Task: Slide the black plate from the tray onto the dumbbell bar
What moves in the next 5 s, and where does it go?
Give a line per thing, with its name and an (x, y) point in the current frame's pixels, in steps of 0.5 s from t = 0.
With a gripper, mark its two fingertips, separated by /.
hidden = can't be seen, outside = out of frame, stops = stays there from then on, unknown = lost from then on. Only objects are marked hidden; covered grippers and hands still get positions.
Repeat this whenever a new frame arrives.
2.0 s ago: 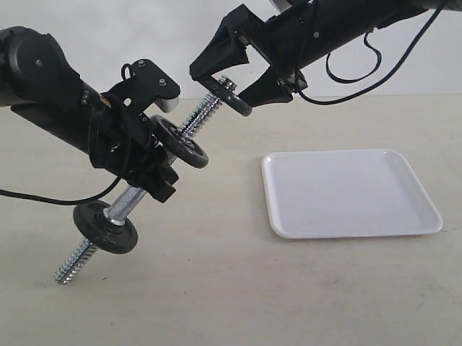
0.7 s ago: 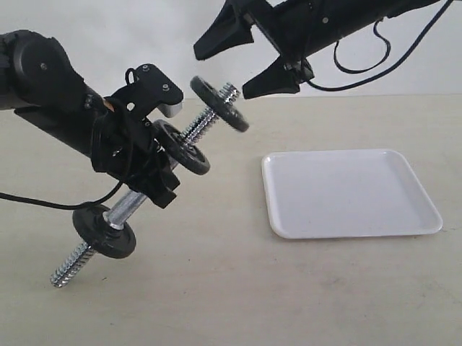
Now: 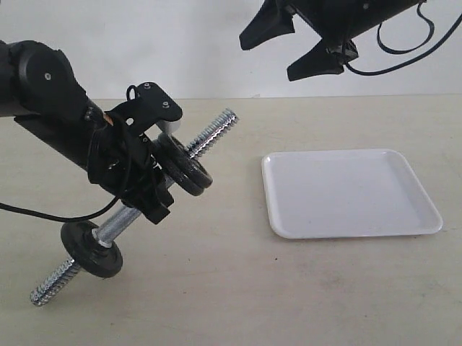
black weight plate: (188, 160) (185, 167) (188, 173) (193, 180) (195, 189) (193, 182) (189, 177) (190, 164) (187, 157) (184, 158) (179, 158)
chrome dumbbell bar with plates: (136, 206) (133, 210) (132, 215) (132, 219) (130, 223) (133, 222) (137, 222) (150, 214) (157, 211) (162, 211) (167, 210)
robot's left gripper: (55, 171)/(67, 177) (53, 172)/(66, 177) (56, 181)/(68, 186) (59, 183)/(71, 189) (63, 191)/(75, 197) (62, 186)/(75, 190) (61, 186)/(75, 188) (67, 178)/(81, 176) (66, 172)/(80, 168) (67, 176)/(80, 170) (67, 176)/(79, 168)
robot's right gripper: (371, 31)/(403, 68) (375, 56)/(411, 89) stops

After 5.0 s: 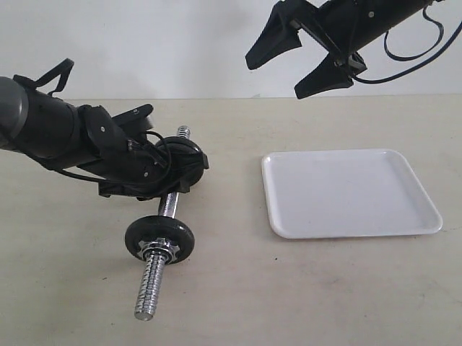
black weight plate: (179, 158) (177, 158) (185, 158) (193, 158) (192, 157) (188, 156) (180, 156) (169, 156) stops
chrome dumbbell bar with plates: (167, 210) (169, 210) (171, 207) (176, 206) (176, 206) (172, 206) (163, 205) (151, 205) (147, 205) stops
robot's left gripper: (67, 176)/(79, 168) (67, 176)/(79, 167) (67, 176)/(79, 167) (52, 154)/(79, 136) (36, 111)/(61, 94) (10, 79)/(39, 68) outside outside stops
robot's right gripper: (374, 57)/(410, 92) (374, 57)/(410, 92) (374, 57)/(410, 92) (374, 57)/(410, 92) (374, 57)/(410, 92) (374, 57)/(410, 92) (384, 52)/(389, 58) outside outside stops

